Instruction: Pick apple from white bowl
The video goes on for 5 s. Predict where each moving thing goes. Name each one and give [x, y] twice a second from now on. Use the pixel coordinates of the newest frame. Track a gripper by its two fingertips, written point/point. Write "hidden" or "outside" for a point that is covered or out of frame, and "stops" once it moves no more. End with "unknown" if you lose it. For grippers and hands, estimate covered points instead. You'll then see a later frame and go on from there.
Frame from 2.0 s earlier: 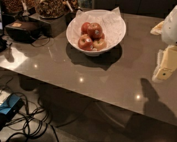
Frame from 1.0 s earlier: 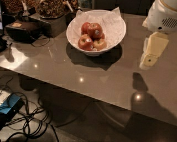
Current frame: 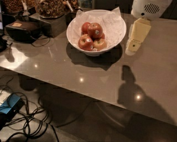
robot gripper with yellow fingers: [129, 54]/[132, 16] [116, 40]/[122, 7] [110, 33]/[117, 3] [105, 30]/[112, 3] [101, 28]/[108, 4] [100, 28]/[106, 6] [99, 32]/[105, 11] [98, 33]/[103, 12] [94, 35]/[100, 17] [95, 34]/[99, 19] [95, 34]/[99, 20]

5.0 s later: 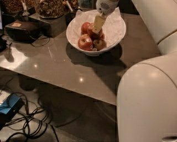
robot gripper with yellow fingers: [95, 34]/[99, 20] [96, 33]/[99, 21] [96, 34]/[100, 21] [94, 38]/[99, 21] [93, 39]/[99, 21] [93, 40]/[99, 22] [93, 40]/[99, 22] [93, 38]/[98, 22] [93, 38]/[98, 22] [92, 38]/[97, 24] [92, 37]/[96, 26]

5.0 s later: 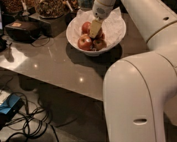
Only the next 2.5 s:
red apple with sticker: [95, 31] [95, 31] [93, 30] [91, 26] [89, 22] [87, 20]
robot gripper with yellow fingers: [92, 37]/[96, 26] [92, 37]/[96, 26] [91, 37]/[95, 25] [89, 33]/[93, 21] [87, 30]/[91, 17] [85, 27]/[90, 15]

